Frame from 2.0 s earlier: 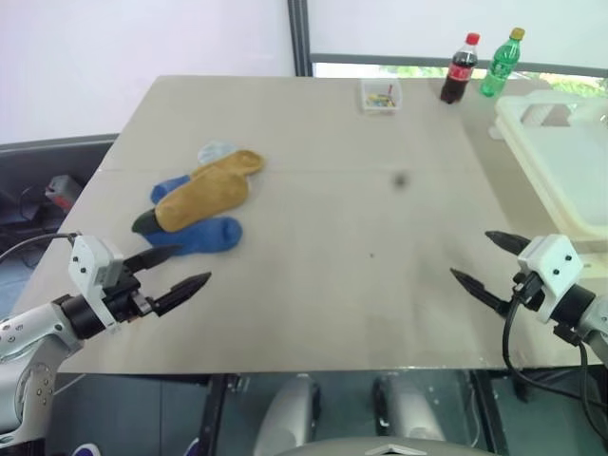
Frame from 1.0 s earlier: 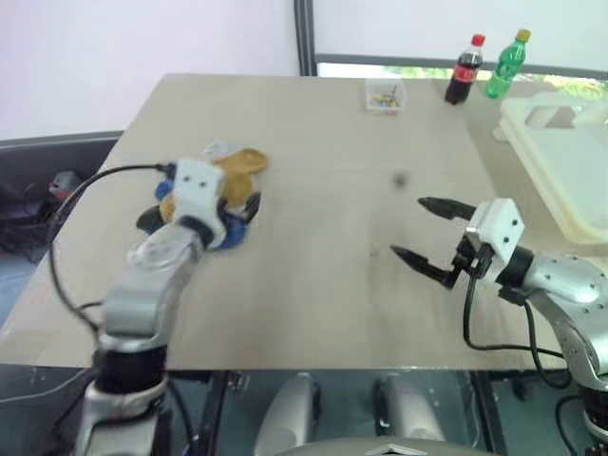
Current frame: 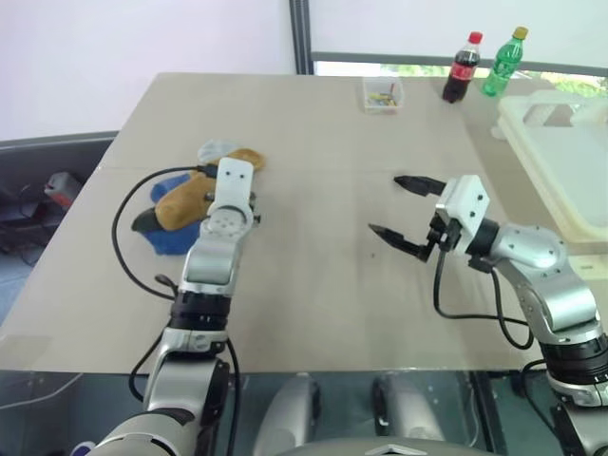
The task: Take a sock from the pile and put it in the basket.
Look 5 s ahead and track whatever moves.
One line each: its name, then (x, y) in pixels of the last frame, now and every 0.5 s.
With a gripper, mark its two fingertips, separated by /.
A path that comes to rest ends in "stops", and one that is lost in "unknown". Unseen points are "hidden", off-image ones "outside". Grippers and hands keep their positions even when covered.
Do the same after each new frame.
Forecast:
mustard yellow sock: (201, 199) (202, 198) (205, 198) (222, 202) (308, 219) (395, 236) (400, 237) (394, 238) (389, 254) (387, 266) (386, 279)
left gripper: (217, 193)/(249, 201) (215, 195)/(247, 207) (218, 194)/(240, 202) (234, 200)/(264, 213) (322, 219)/(340, 228) (410, 239)/(415, 244) (358, 217)/(376, 226) (349, 226)/(355, 230) (316, 225)/(326, 228) (264, 207)/(287, 211) (212, 189)/(249, 193)
right gripper: (393, 179)/(368, 224) (399, 183)/(375, 228) (400, 183)/(376, 228) (404, 187)/(379, 230) (436, 206)/(404, 244) (467, 224)/(430, 258) (459, 225)/(424, 247) (433, 235)/(422, 241) (421, 236)/(413, 244) (414, 221)/(400, 239) (406, 206)/(386, 233)

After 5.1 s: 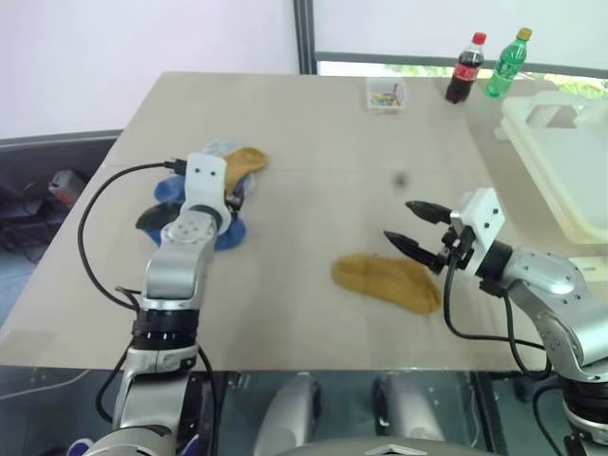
mustard yellow sock: (228, 174) (228, 174) (228, 174) (231, 174) (285, 190) (353, 212) (347, 211) (346, 210) (341, 211) stops
left gripper: (201, 185)/(241, 190) (195, 193)/(229, 201) (199, 193)/(221, 199) (208, 190)/(216, 193) (271, 209)/(275, 212) (342, 233)/(345, 238) (312, 218)/(325, 228) (302, 219)/(325, 224) (291, 217)/(314, 221) (283, 206)/(305, 208) (293, 202)/(306, 203)
right gripper: (405, 203)/(384, 232) (394, 206)/(373, 238) (391, 205)/(373, 239) (392, 203)/(373, 236) (394, 201)/(374, 234) (399, 203)/(378, 234) (406, 204)/(384, 230) (400, 198)/(380, 218) (390, 214)/(380, 224) (399, 219)/(388, 228) (413, 215)/(393, 234)

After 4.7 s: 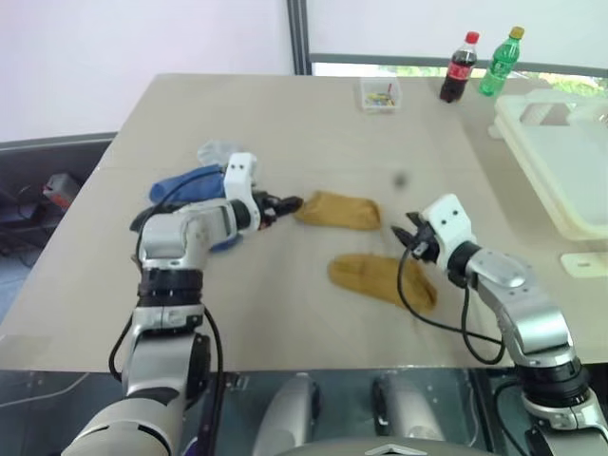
mustard yellow sock: (339, 211) (340, 209) (318, 189) (279, 158) (336, 199) (374, 226) (388, 225) (387, 255) (386, 275) stops
left gripper: (282, 200)/(303, 200) (300, 203)/(308, 205) (294, 182)/(297, 185) (273, 146)/(276, 149) (349, 178)/(357, 184) (355, 182)/(371, 195) (348, 207)/(357, 214) (345, 238)/(350, 242) (341, 259)/(347, 264) (329, 256)/(343, 268) (320, 249)/(339, 265)
right gripper: (406, 214)/(390, 226) (417, 216)/(395, 240) (435, 220)/(407, 251) (458, 227)/(424, 262) (464, 229)/(426, 263) (450, 224)/(413, 248) (425, 226)/(407, 235) (428, 257)/(418, 263) (430, 278)/(423, 282) (437, 276)/(425, 285) (433, 272)/(420, 284)

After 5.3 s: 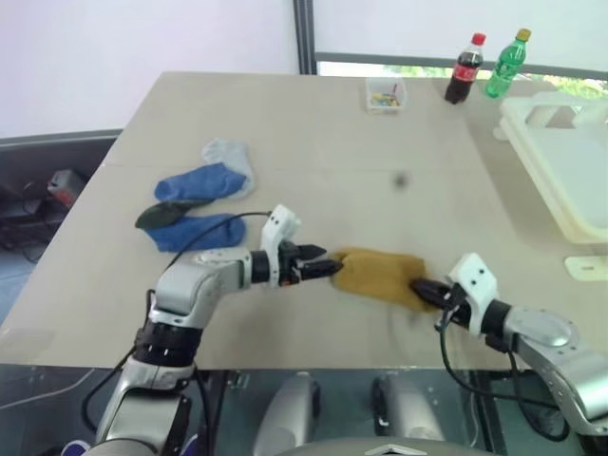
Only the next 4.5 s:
mustard yellow sock: (386, 281) (386, 280) (402, 280) (420, 286) (414, 286) (415, 291) (415, 266) (456, 211) (591, 121) (575, 159)
mustard yellow sock: (384, 276) (384, 276) (402, 277) (420, 284) (414, 285) (415, 290) (415, 265) (456, 211) (591, 120) (575, 158)
left gripper: (327, 251)/(344, 265) (348, 266)/(361, 282) (412, 272)/(417, 279) (437, 284)/(442, 293) (370, 254)/(378, 280) (336, 253)/(345, 289) (335, 243)/(346, 279) (347, 219)/(362, 254) (390, 158)/(415, 190) (396, 158)/(424, 188)
right gripper: (414, 279)/(409, 284) (408, 277)/(403, 281) (416, 278)/(412, 283) (456, 291)/(446, 299) (462, 259)/(428, 285) (438, 277)/(411, 301) (428, 258)/(411, 273) (459, 212)/(454, 216) (595, 125)/(591, 130) (574, 155)/(566, 164)

